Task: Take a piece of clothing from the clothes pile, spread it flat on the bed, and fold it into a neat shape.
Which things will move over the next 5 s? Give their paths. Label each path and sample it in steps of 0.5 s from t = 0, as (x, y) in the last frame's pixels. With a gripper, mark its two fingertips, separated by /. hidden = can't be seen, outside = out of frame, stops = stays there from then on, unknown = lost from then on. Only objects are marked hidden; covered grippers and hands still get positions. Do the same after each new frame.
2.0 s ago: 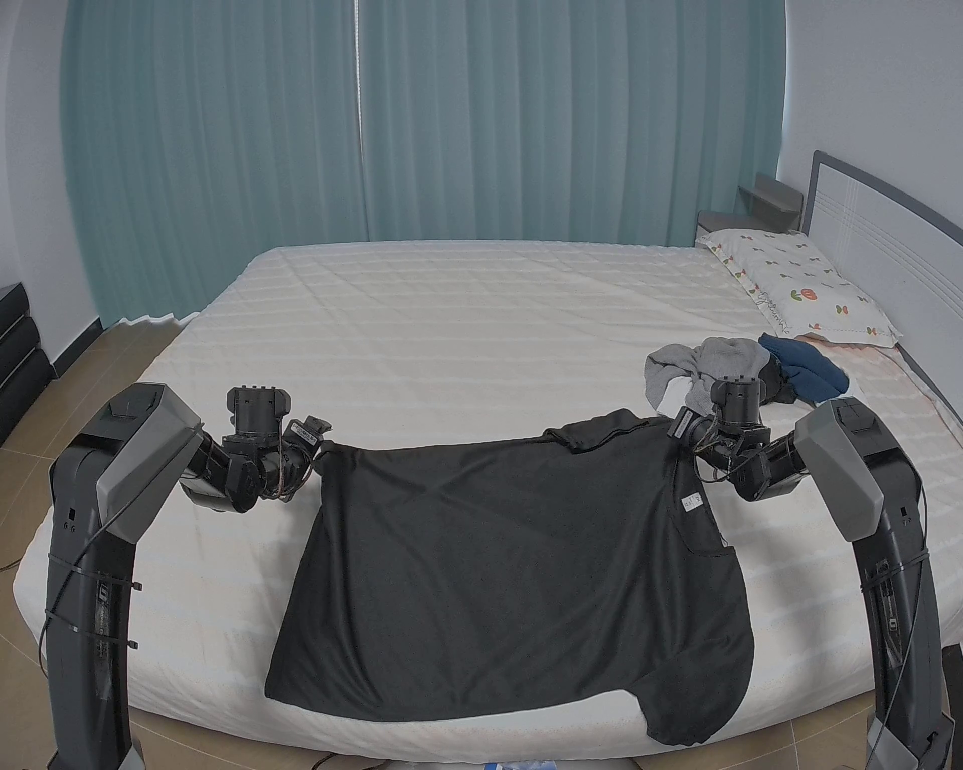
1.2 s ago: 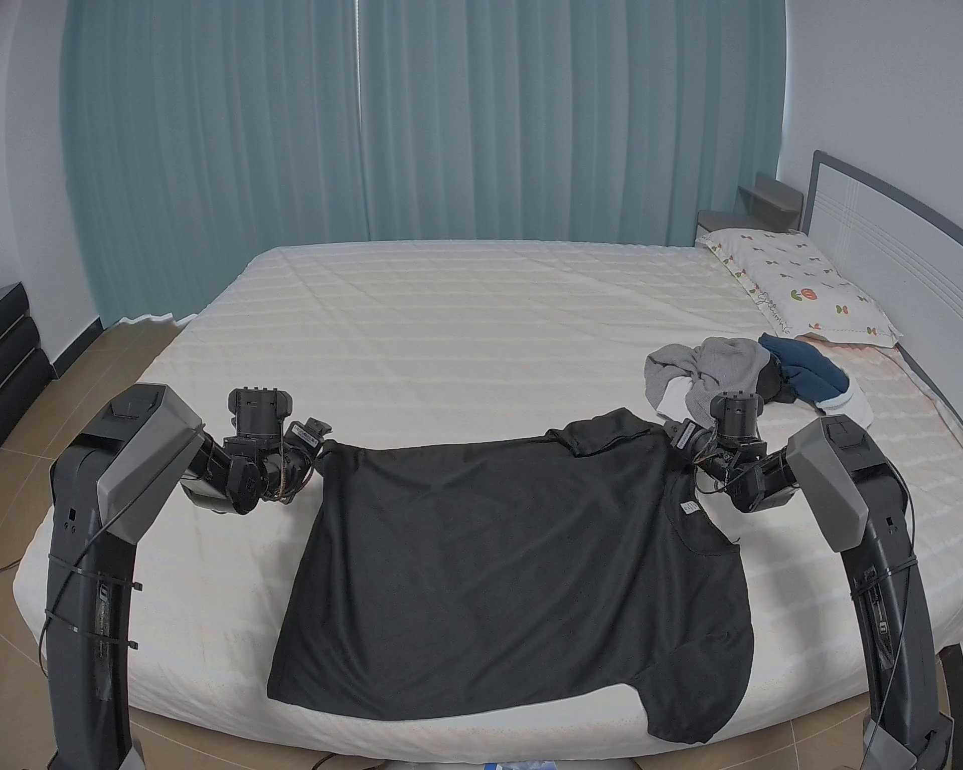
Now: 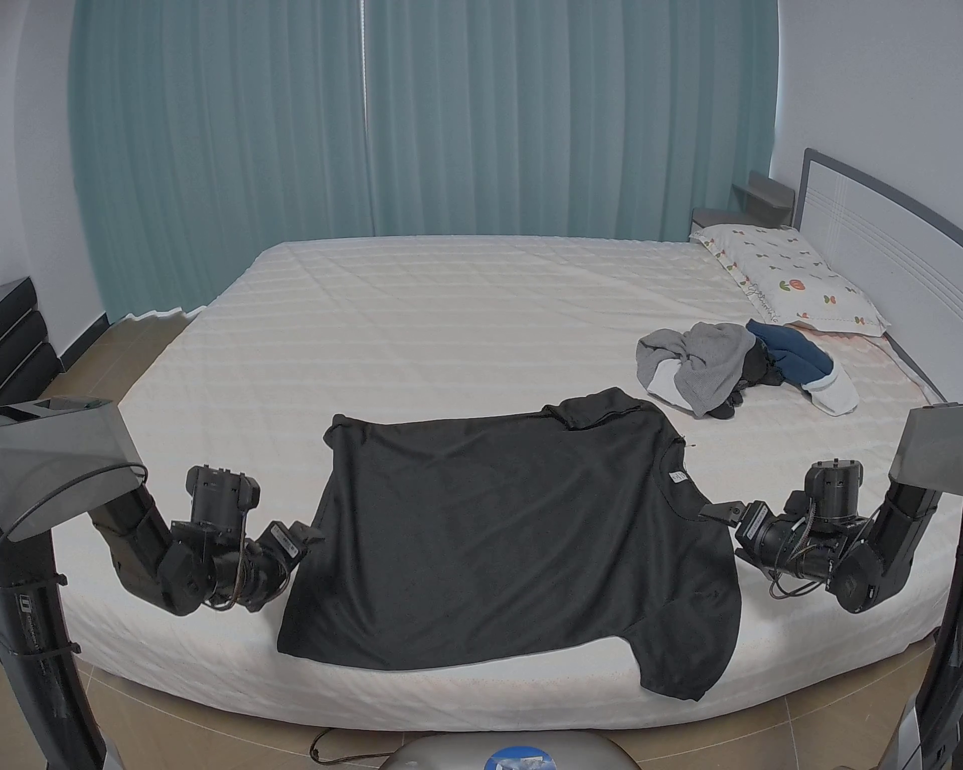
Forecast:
robot's left gripper: (279, 586)/(321, 538) (266, 636)/(323, 605) (292, 632)/(303, 626) (284, 634)/(287, 633) (282, 638)/(286, 636) (279, 644)/(283, 642) (273, 649)/(276, 648) (253, 652)/(257, 651) (258, 655)/(262, 654) (230, 642)/(295, 631) (232, 606)/(291, 580)
robot's right gripper: (706, 504)/(739, 544) (710, 528)/(741, 568) (708, 536)/(740, 575) (709, 567)/(748, 596) (711, 590)/(741, 605) (745, 622)/(748, 623) (756, 639)/(758, 639) (752, 647)/(755, 647) (751, 644)/(754, 644) (731, 623)/(778, 626) (733, 572)/(778, 592)

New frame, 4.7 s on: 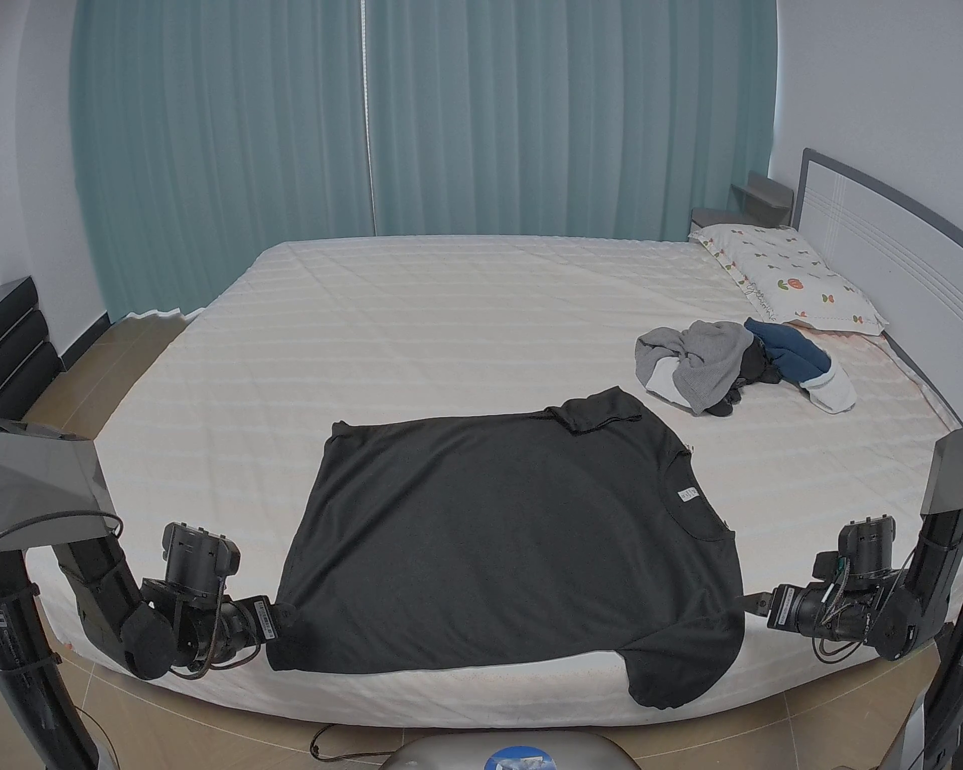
black T-shirt: (519, 546) (521, 563) (524, 581) (539, 591) stops
robot's left gripper: (228, 627)/(292, 613) (234, 602)/(292, 576) (241, 604)/(299, 577) (244, 608)/(302, 581) (264, 548)/(315, 507) (303, 456)/(347, 411) (336, 477)/(375, 434) (347, 461)/(354, 452) (330, 447)/(332, 444) (327, 446)/(329, 443) (312, 469)/(346, 426)
robot's right gripper: (738, 596)/(786, 607) (728, 560)/(769, 587) (717, 568)/(759, 594) (712, 572)/(755, 598) (701, 546)/(733, 587) (691, 546)/(719, 590) (685, 558)/(711, 601) (684, 561)/(711, 604) (684, 561)/(710, 604) (684, 561)/(711, 604) (694, 533)/(718, 578)

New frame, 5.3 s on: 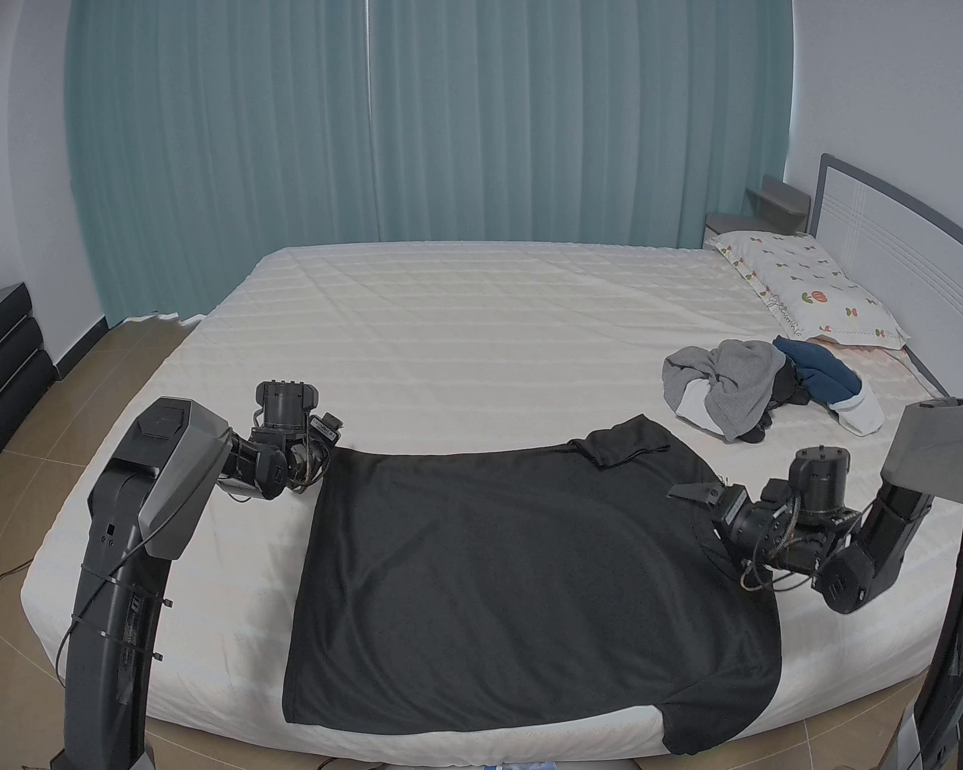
black T-shirt: (540, 591) (540, 591) (540, 591) (540, 591) (540, 591) (540, 591) (540, 591) (540, 591) (540, 591) (540, 587) (537, 565)
robot's left gripper: (309, 473)/(340, 427) (307, 482)/(337, 434) (306, 484)/(336, 435) (306, 484)/(336, 435) (306, 484)/(336, 435) (306, 484)/(336, 435) (306, 484)/(336, 435) (306, 482)/(337, 433) (306, 482)/(337, 433) (299, 470)/(329, 419) (290, 499)/(322, 445)
robot's right gripper: (674, 486)/(700, 533) (615, 417)/(656, 460) (591, 425)/(636, 462) (585, 429)/(628, 464) (582, 385)/(621, 416) (599, 391)/(644, 408) (645, 381)/(687, 406) (672, 397)/(712, 423) (673, 410)/(712, 435) (692, 434)/(733, 463) (709, 481)/(748, 518)

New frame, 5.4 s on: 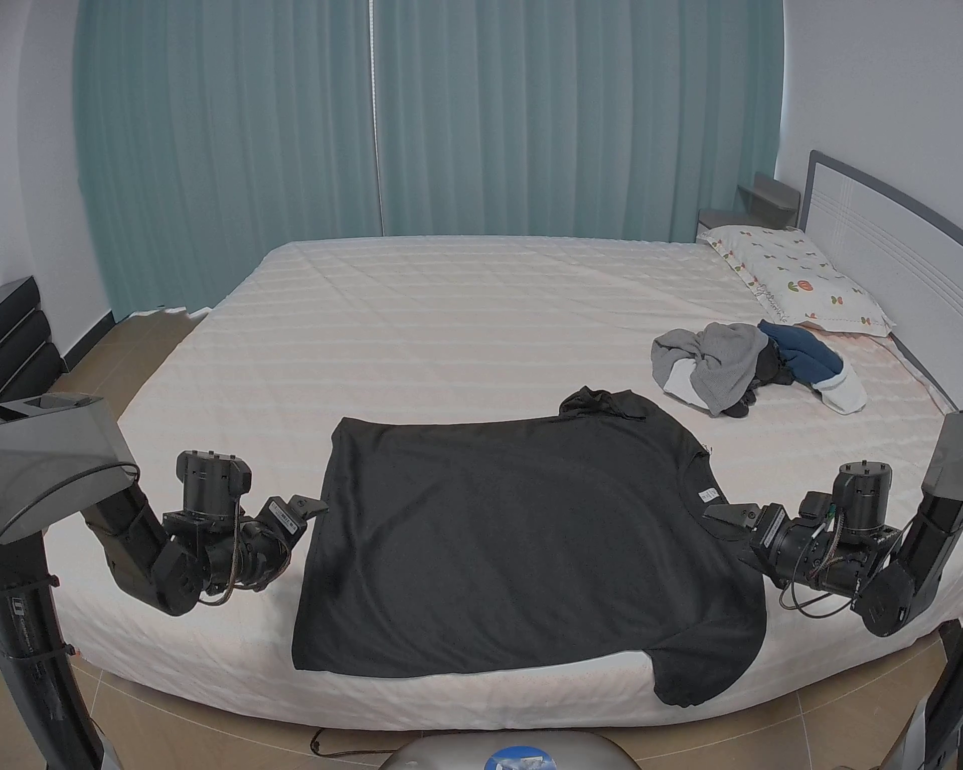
black T-shirt: (536, 547) (529, 539) (518, 540) stops
robot's left gripper: (286, 561)/(323, 510) (288, 590)/(329, 544) (287, 604)/(331, 560) (249, 614)/(296, 591) (257, 637)/(308, 625) (269, 645)/(321, 635) (269, 645)/(324, 637) (278, 644)/(314, 638) (283, 643)/(286, 643) (286, 631)/(289, 630) (285, 619)/(288, 617)
robot's right gripper: (711, 507)/(740, 548) (708, 556)/(731, 598) (706, 565)/(729, 608) (703, 569)/(727, 611) (700, 575)/(723, 617) (700, 576)/(723, 618) (700, 576)/(723, 618) (700, 576)/(723, 618) (700, 576)/(724, 618) (719, 567)/(746, 604) (725, 575)/(757, 607)

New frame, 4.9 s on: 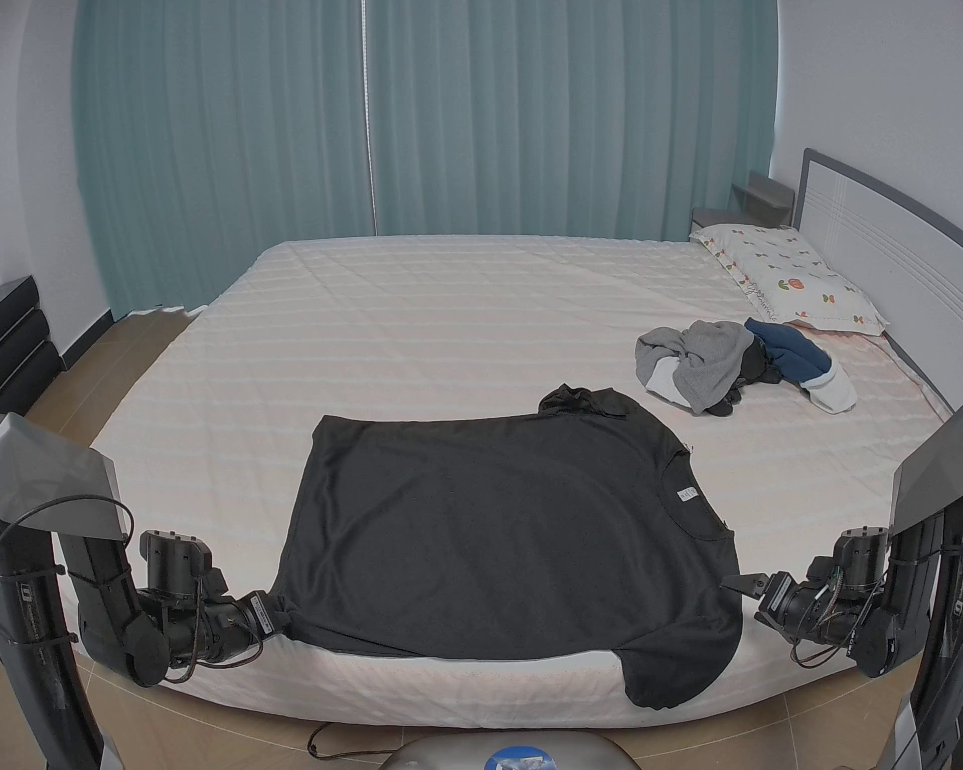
black T-shirt: (515, 538) (514, 537) (513, 534) (513, 534) (513, 534) (513, 534) (513, 534) (515, 534) (515, 538) (512, 547) (512, 562)
robot's left gripper: (285, 620)/(287, 618) (284, 618)/(286, 616) (283, 619)/(286, 617) (284, 621)/(287, 619) (285, 621)/(287, 620) (284, 621)/(287, 620) (284, 622)/(287, 620) (283, 623)/(286, 622) (276, 619)/(278, 618) (267, 640)/(271, 639) (261, 665)/(264, 665)
robot's right gripper: (727, 576)/(758, 609) (723, 583)/(732, 591) (723, 549)/(725, 550) (709, 534)/(737, 555) (715, 589)/(750, 611) (698, 612)/(734, 631) (715, 618)/(726, 623) (731, 632)/(732, 633) (739, 655)/(741, 656) (749, 674)/(752, 675) (757, 683)/(760, 683)

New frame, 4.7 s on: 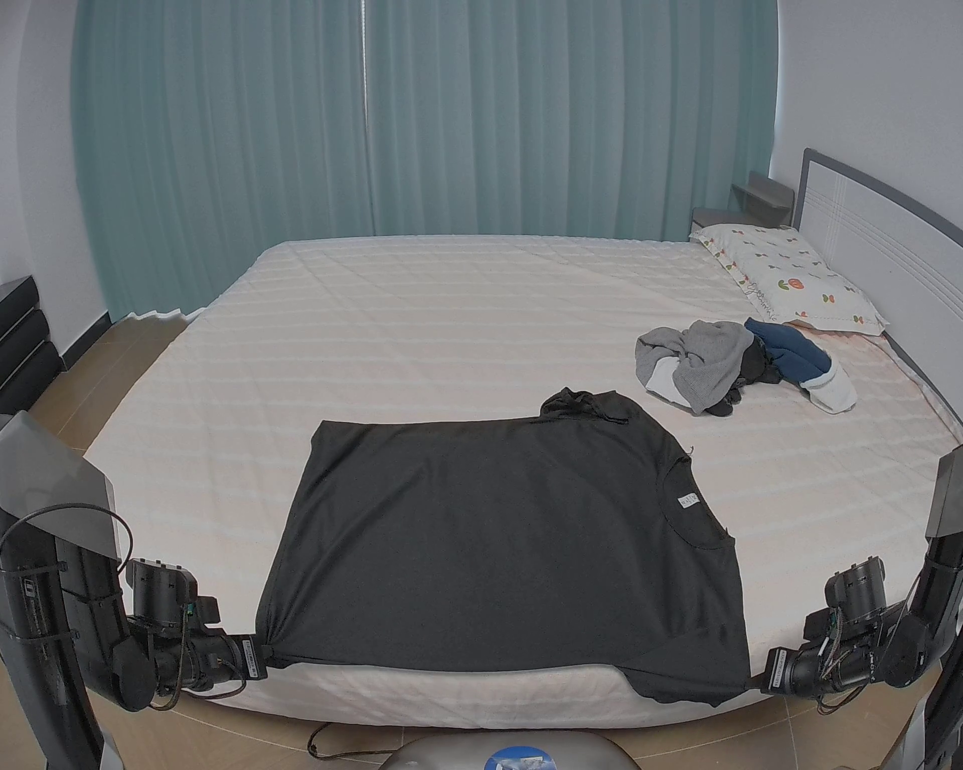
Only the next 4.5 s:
black T-shirt: (512, 550) (512, 569) (510, 587) (509, 584) (510, 568) (508, 553) (507, 548) stops
robot's left gripper: (264, 650)/(267, 650) (259, 674)/(263, 674) (251, 699)/(254, 700) (247, 702)/(251, 703) (249, 624)/(253, 623) (250, 583)/(253, 581) (250, 576)/(253, 574) (260, 552)/(263, 549) (278, 541)/(280, 539) (286, 545)/(292, 538)
robot's right gripper: (751, 679)/(754, 679) (761, 687)/(764, 687) (772, 693)/(775, 693) (771, 683)/(774, 683) (771, 617)/(774, 618) (773, 577)/(776, 578) (772, 564)/(775, 565) (758, 547)/(760, 548) (733, 532)/(735, 533) (721, 519)/(723, 520)

